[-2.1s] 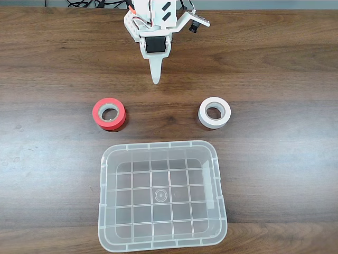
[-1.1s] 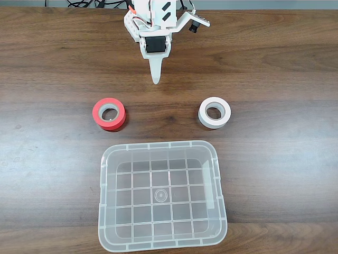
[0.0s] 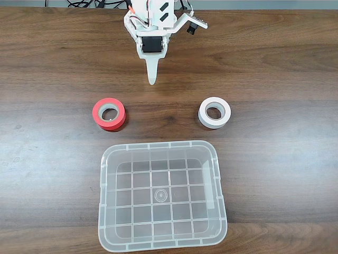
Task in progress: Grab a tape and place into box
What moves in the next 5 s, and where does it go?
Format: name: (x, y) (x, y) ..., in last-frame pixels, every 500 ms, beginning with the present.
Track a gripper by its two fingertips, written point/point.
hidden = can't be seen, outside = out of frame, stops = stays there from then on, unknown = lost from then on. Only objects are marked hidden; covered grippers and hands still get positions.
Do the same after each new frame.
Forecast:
red tape roll: (109, 114) (109, 114) (109, 114) (109, 114) (109, 114) (109, 114) (109, 114) (111, 111) (112, 100) (106, 83) (136, 121)
gripper: (150, 85)/(150, 85) (108, 79)/(108, 79) (104, 76)/(104, 76) (101, 72)/(101, 72) (91, 101)/(91, 101) (100, 118)/(98, 122) (109, 121)/(105, 138) (115, 119)/(112, 132) (115, 116)/(114, 119) (104, 96)/(104, 99) (127, 108)/(127, 110)

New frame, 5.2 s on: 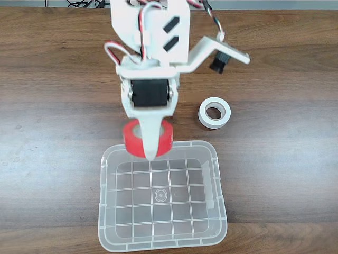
red tape roll: (148, 137) (160, 186) (161, 204) (162, 215) stops
gripper: (146, 149)/(147, 152) (162, 201)/(163, 204) (162, 197)/(164, 211) (161, 179)/(163, 190) (160, 112)/(160, 112) (160, 48)/(160, 48) (158, 89)/(158, 89) stops

